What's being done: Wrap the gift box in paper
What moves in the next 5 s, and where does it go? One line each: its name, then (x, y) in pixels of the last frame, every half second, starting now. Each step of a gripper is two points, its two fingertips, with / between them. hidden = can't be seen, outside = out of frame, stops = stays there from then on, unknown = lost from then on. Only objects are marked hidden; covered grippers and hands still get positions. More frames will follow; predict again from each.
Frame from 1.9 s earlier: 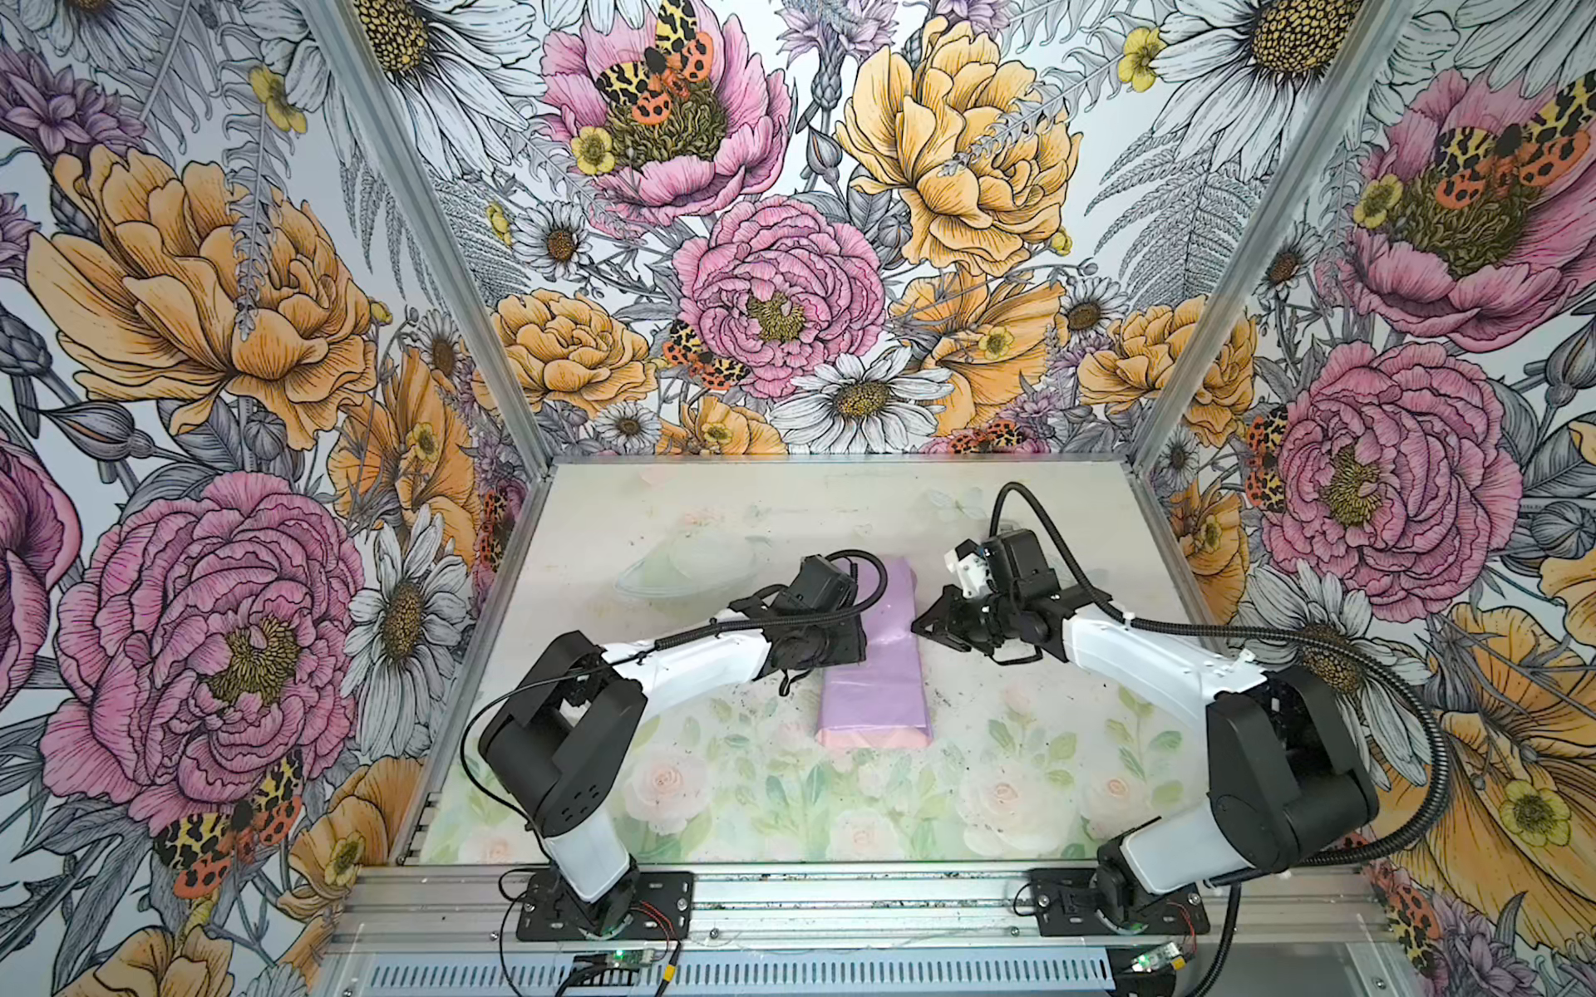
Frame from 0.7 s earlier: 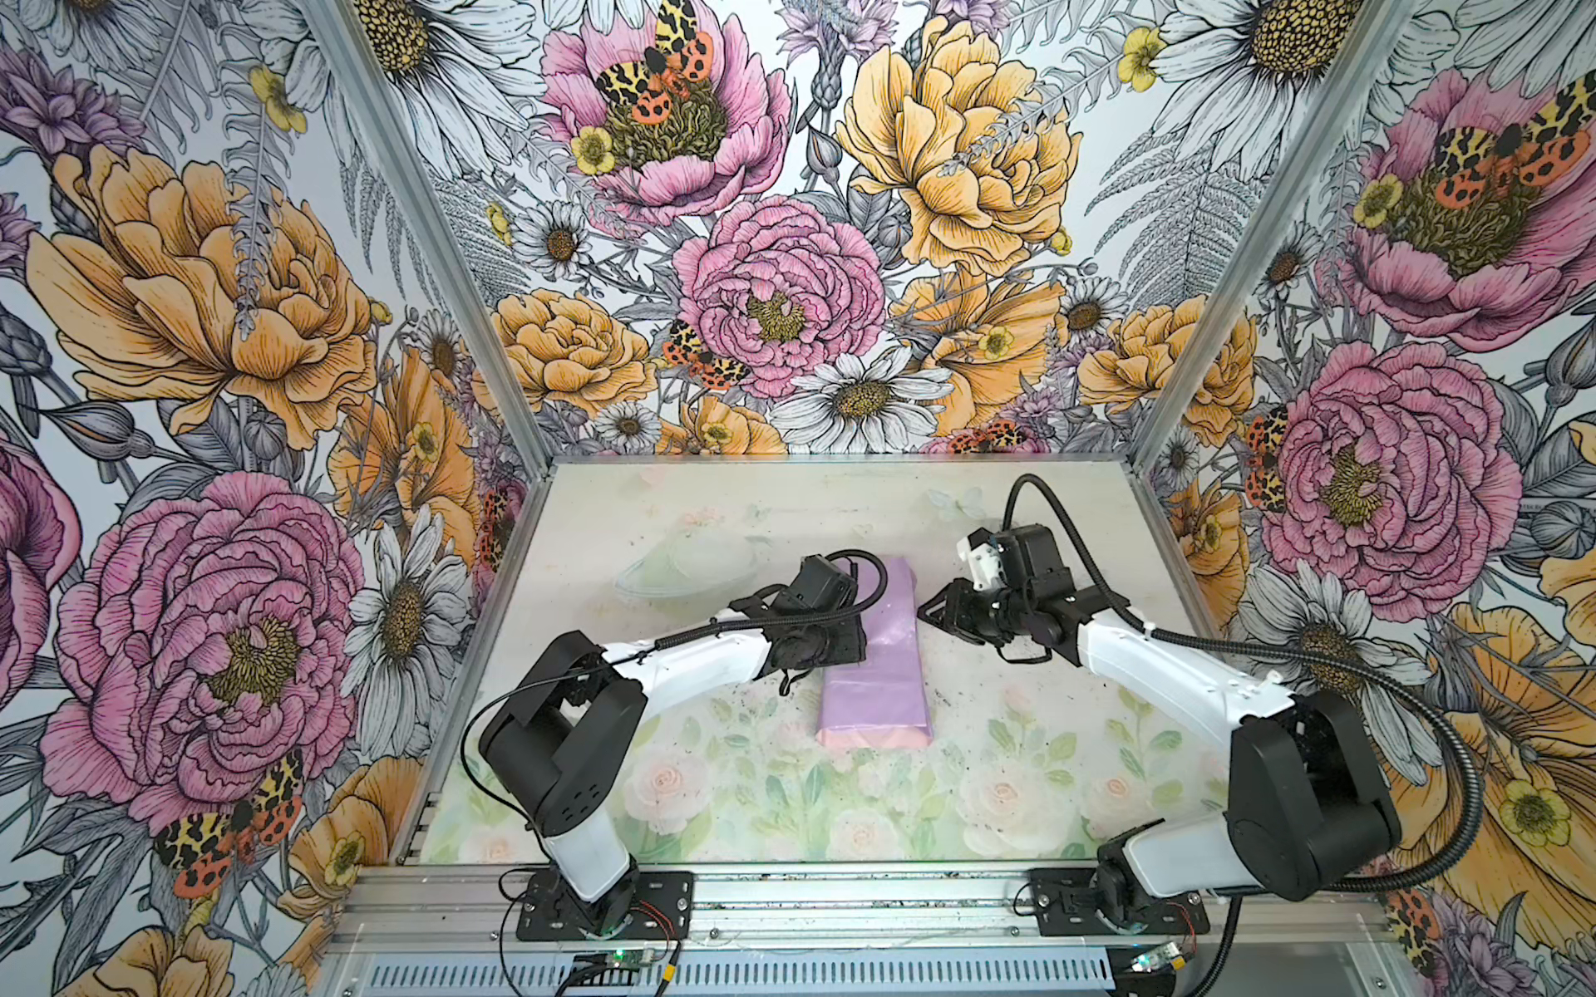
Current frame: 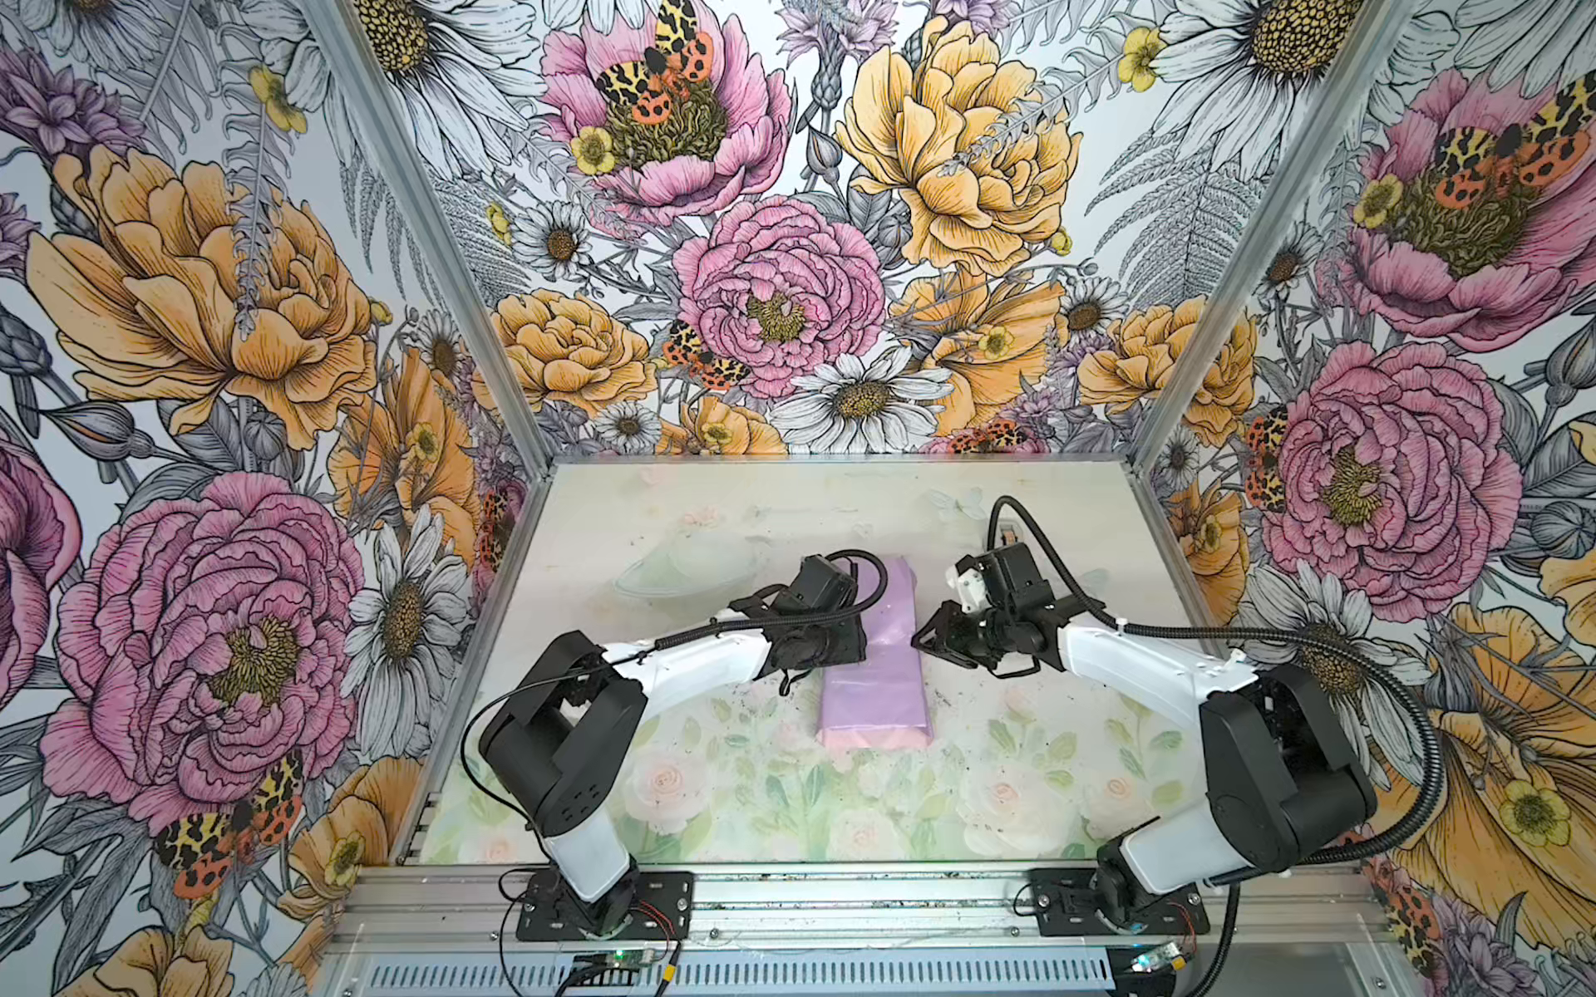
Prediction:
robot's left gripper: (827, 647)/(864, 642) (828, 645)/(865, 640) (827, 624)/(868, 617) (797, 650)/(838, 644) (791, 672)/(830, 676) (799, 685)/(839, 694) (809, 684)/(846, 691) (813, 694)/(844, 703) (821, 692)/(843, 698) stops
robot's right gripper: (913, 642)/(924, 647) (911, 642)/(916, 644) (912, 618)/(930, 626) (916, 667)/(952, 669) (904, 696)/(940, 692) (901, 698)/(936, 692) (906, 697)/(940, 692) (908, 697)/(939, 693) (907, 693)/(929, 692) stops

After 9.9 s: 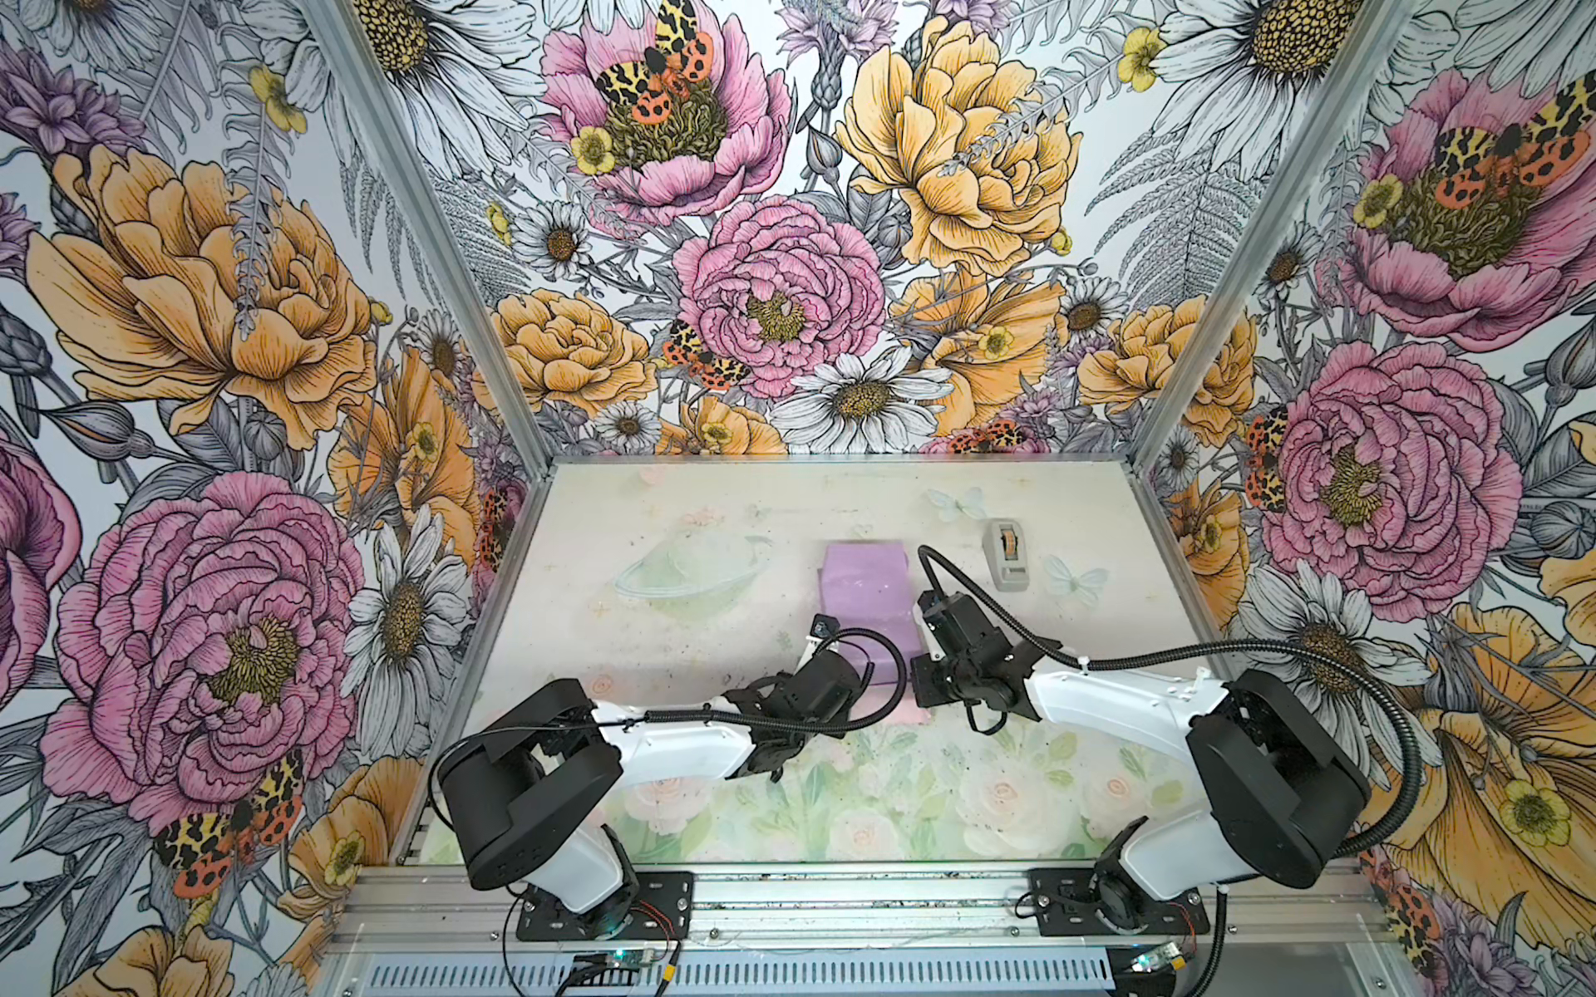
robot's left gripper: (827, 682)/(836, 684) (831, 686)/(832, 687) (817, 672)/(843, 676) (816, 650)/(854, 673) (865, 610)/(885, 663) (877, 627)/(890, 675) (875, 628)/(883, 674) (888, 602)/(904, 661) (875, 627)/(888, 676) (871, 629)/(880, 668) (873, 630)/(880, 665)
robot's right gripper: (917, 678)/(920, 677) (915, 676)/(918, 675) (918, 680)/(921, 680) (914, 680)/(924, 678) (920, 678)/(939, 676) (941, 674)/(959, 676) (932, 670)/(949, 674) (932, 675)/(949, 679) (932, 678)/(948, 681) (922, 681)/(937, 683) (921, 686)/(935, 689)

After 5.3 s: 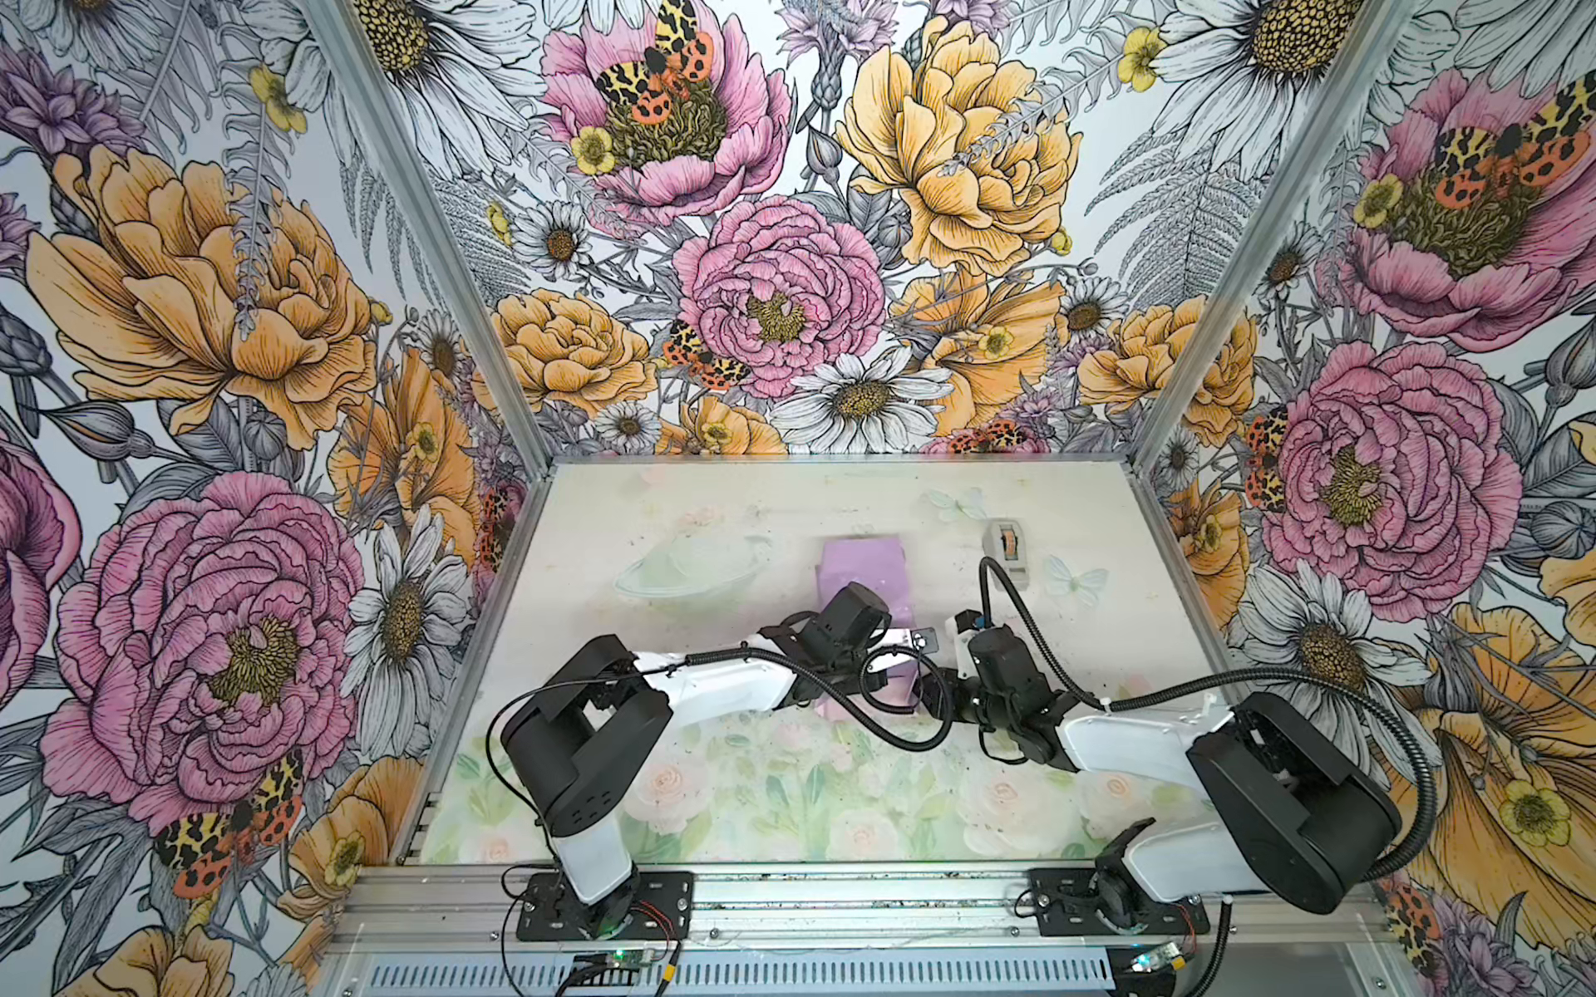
robot's right gripper: (913, 687)/(923, 688) (896, 683)/(902, 684) (890, 679)/(896, 679) (884, 675)/(891, 675) (895, 673)/(905, 674) (919, 683)/(924, 683) (896, 672)/(898, 672) stops

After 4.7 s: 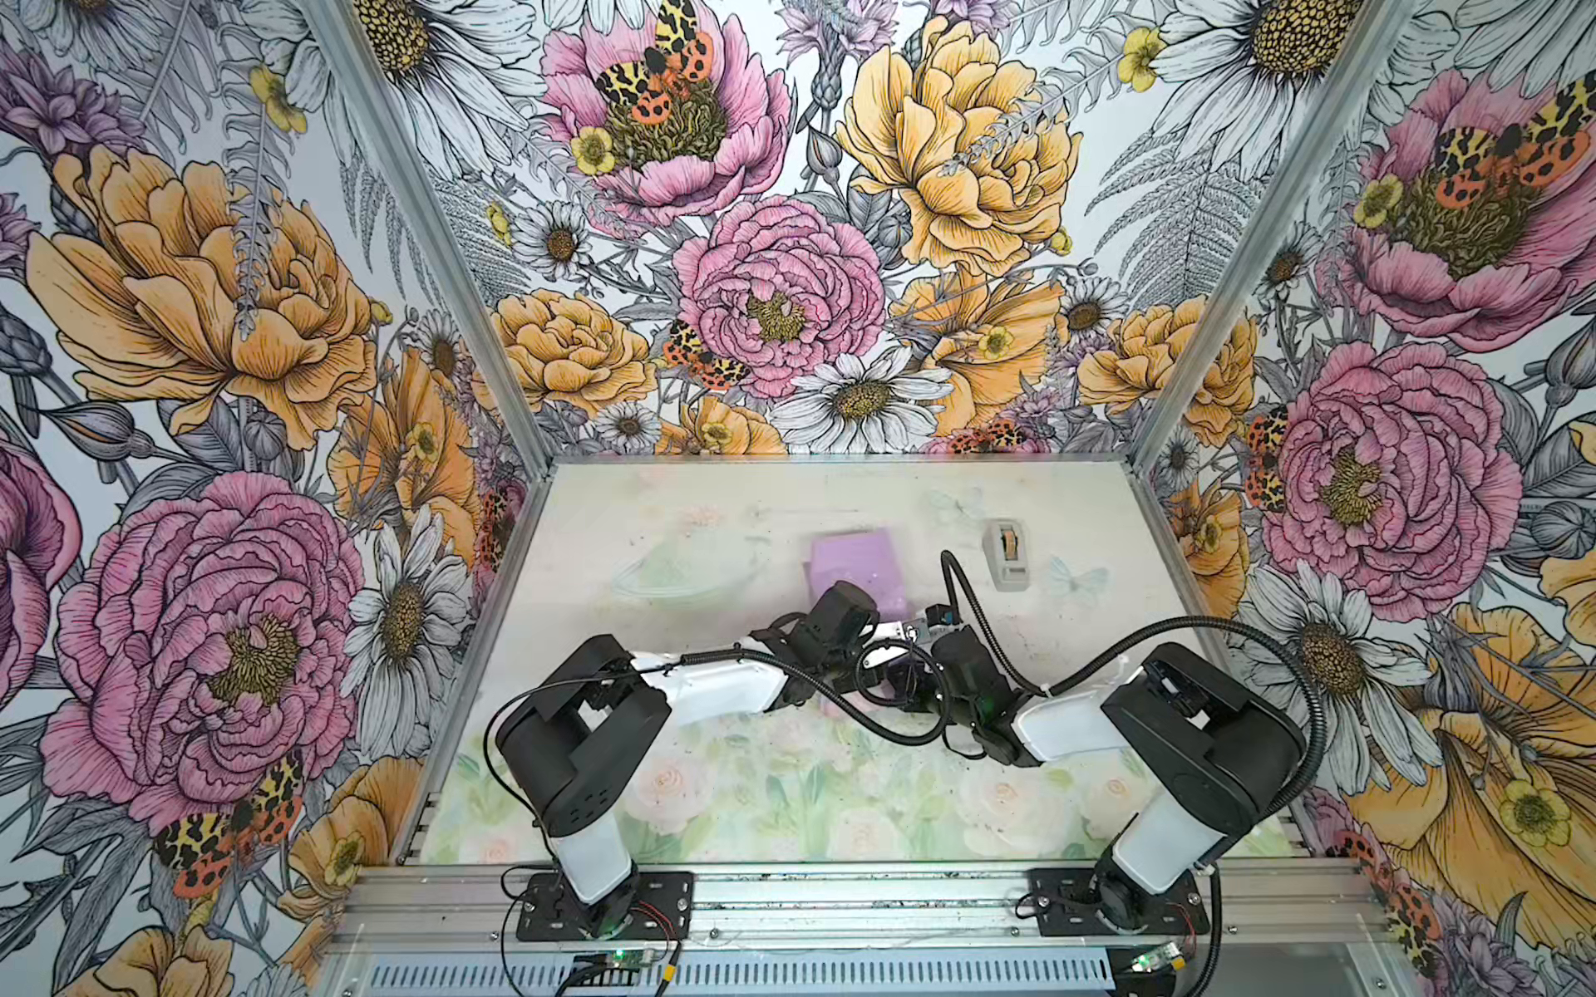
robot's left gripper: (877, 629)/(885, 662) (877, 629)/(885, 661) (875, 613)/(892, 657) (787, 559)/(832, 569) (789, 612)/(822, 602) (824, 619)/(856, 611) (825, 603)/(857, 597) (777, 672)/(803, 666) (803, 679)/(820, 677) (827, 674)/(842, 673) (805, 651)/(836, 651)
robot's right gripper: (890, 670)/(893, 670) (896, 683)/(898, 683) (899, 677)/(913, 677) (905, 602)/(927, 604) (893, 617)/(916, 619) (898, 630)/(918, 633) (917, 631)/(941, 637) (921, 626)/(946, 630) (916, 635)/(941, 640) stops

